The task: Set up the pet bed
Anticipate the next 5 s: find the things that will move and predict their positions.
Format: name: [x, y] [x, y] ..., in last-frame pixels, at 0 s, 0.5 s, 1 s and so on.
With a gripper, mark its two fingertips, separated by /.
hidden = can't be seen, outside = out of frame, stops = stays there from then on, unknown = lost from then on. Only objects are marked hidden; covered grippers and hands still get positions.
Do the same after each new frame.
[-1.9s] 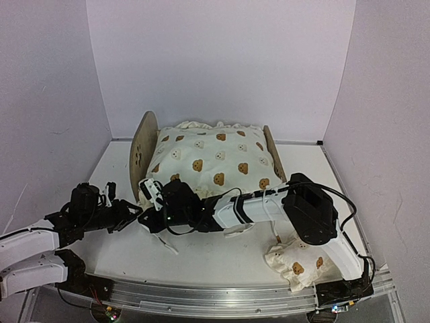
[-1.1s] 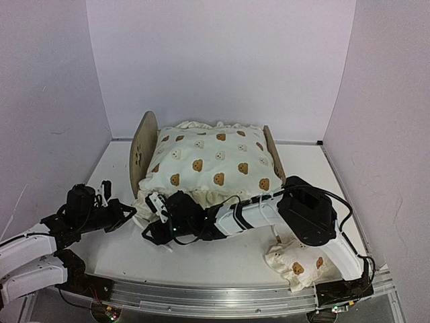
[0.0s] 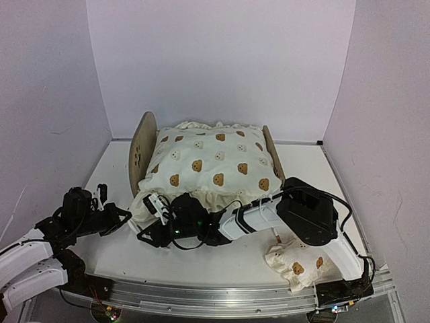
robot's left gripper: [129, 215]/[130, 215] [129, 222]/[130, 221] [130, 221]/[130, 221] [126, 223]/[133, 217] [138, 224]/[146, 219] [143, 218]/[151, 214] [149, 220]/[152, 219] [148, 220]/[148, 220] stops
robot's right gripper: [138, 237]/[145, 233] [148, 208]/[159, 206] [136, 208]/[141, 208] [152, 198]/[152, 198] [157, 193]/[157, 193] [155, 193]/[156, 194] [154, 193]/[155, 194] [154, 182]/[156, 182] [178, 174]/[178, 174] [175, 184]/[185, 173] [164, 225]/[178, 214]

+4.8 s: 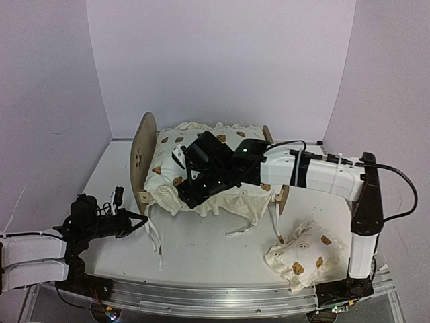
robot's left gripper: [147, 219]/[147, 219] [146, 219]/[147, 219] [146, 219]/[146, 219] [142, 225]/[145, 222] [134, 218]/[142, 212] [138, 210]/[150, 209] [138, 209]/[143, 208] [137, 206]/[139, 206] [142, 213]/[143, 213] [143, 212]/[145, 212] [132, 206]/[143, 204]
robot's right gripper: [180, 199]/[199, 185] [155, 240]/[162, 234] [157, 233]/[157, 233] [158, 226]/[158, 226] [158, 227]/[158, 226] [156, 221]/[157, 221] [154, 216]/[154, 216] [151, 208]/[151, 208] [148, 205]/[148, 205] [143, 202]/[143, 202] [141, 203]/[141, 203]

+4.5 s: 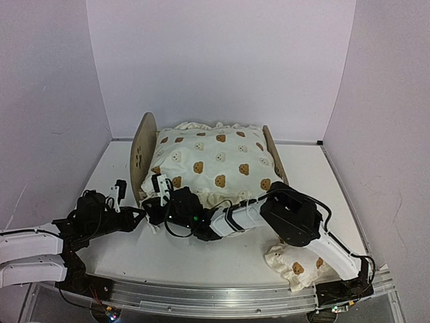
robot's left gripper: [143, 212]/[145, 212] [130, 205]/[142, 202] [127, 198]/[135, 193] [133, 199]/[140, 193] [135, 198]/[137, 195] [136, 195]/[136, 195] [136, 195]/[136, 194] [135, 194]/[136, 194] [132, 183]/[133, 183] [133, 165]/[134, 165] [128, 154]/[129, 154]
robot's right gripper: [143, 203]/[143, 203] [141, 203]/[141, 203] [139, 202]/[139, 202] [138, 200]/[138, 200] [138, 201]/[138, 201] [155, 220]/[163, 216] [143, 220]/[152, 210] [142, 227]/[146, 222] [146, 220]/[147, 220] stops

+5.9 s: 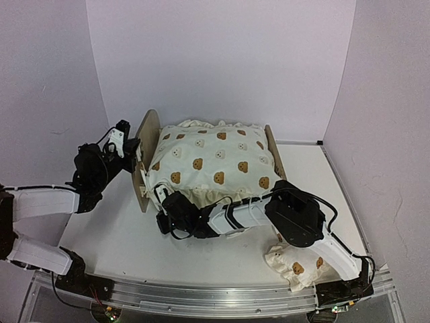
wooden pet bed frame: [206, 166] [206, 166] [205, 166] [204, 166] [204, 166] [204, 165] [204, 164] [180, 183] [173, 192] [178, 193] [190, 188]
large bear-print mattress with ties: [210, 168] [210, 168] [209, 168] [208, 168] [208, 168] [208, 168] [207, 167] [180, 185] [175, 191] [181, 190] [189, 185]
robot's left gripper: [137, 138]/[137, 139] [126, 172]/[126, 172] [108, 187]/[108, 187] [109, 184]/[111, 181] [112, 193]/[119, 181] [145, 213]/[157, 204] [130, 199]/[141, 193] [99, 171]/[118, 160] [104, 193]/[116, 172] [134, 211]/[144, 192] [148, 193]/[161, 179]
robot's right gripper: [161, 217]/[161, 217] [162, 219]/[162, 219] [165, 219]/[166, 219] [169, 220]/[170, 219] [195, 222]/[212, 211] [254, 160]/[278, 156] [271, 162]/[282, 160] [243, 206]/[256, 205] [245, 122]/[269, 121] [235, 159]/[247, 164] [252, 181]/[262, 189]

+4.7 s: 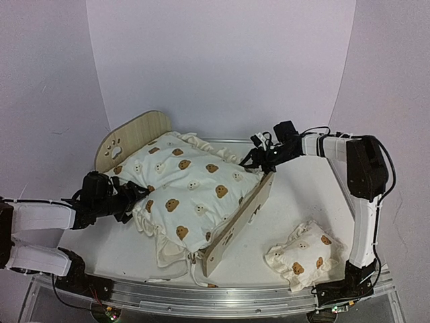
wooden pet bed frame: [183, 192] [197, 184] [174, 190] [173, 187] [173, 185] [172, 184] [176, 176] [200, 175] [191, 176] stops
large bear-print mattress with ties: [185, 189] [191, 182] [173, 189] [173, 186] [173, 184] [173, 183] [169, 174] [189, 170] [181, 171] stops
robot's left gripper: [138, 209]/[149, 191] [151, 172]/[164, 160] [102, 156]/[124, 150] [105, 191]/[123, 173] [107, 192]/[125, 173] [109, 189]/[127, 171] [111, 171]/[128, 152] [146, 164]/[163, 148] [212, 212]/[230, 215] [235, 229]/[245, 236] [243, 221]/[253, 226]
robot's right gripper: [239, 167]/[248, 173] [238, 197]/[254, 204] [240, 175]/[263, 175] [229, 141]/[247, 131] [231, 135]/[246, 126] [227, 129]/[238, 123] [230, 137]/[232, 136] [268, 166]/[272, 166] [254, 181]/[262, 181] [264, 170]/[288, 166] [283, 186]/[305, 179]

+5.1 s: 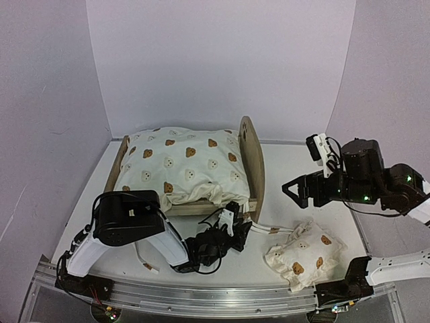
robot's left gripper: [242, 219]/[250, 223] [242, 218]/[243, 218] [240, 206]/[241, 207] [232, 211]/[233, 211] [230, 211]/[230, 212] [230, 212]/[230, 212] [228, 212]/[228, 213] [224, 195]/[225, 195] [225, 194]/[225, 194] [225, 194]/[226, 194] [230, 191]/[231, 191]
robot's right gripper: [283, 188]/[306, 181] [276, 208]/[288, 199] [252, 218]/[260, 213] [243, 228]/[251, 222] [234, 229]/[247, 219] [231, 222]/[235, 219] [234, 185]/[234, 185] [239, 163]/[240, 163] [230, 163]/[231, 163] [234, 167]/[234, 167] [232, 178]/[244, 168]

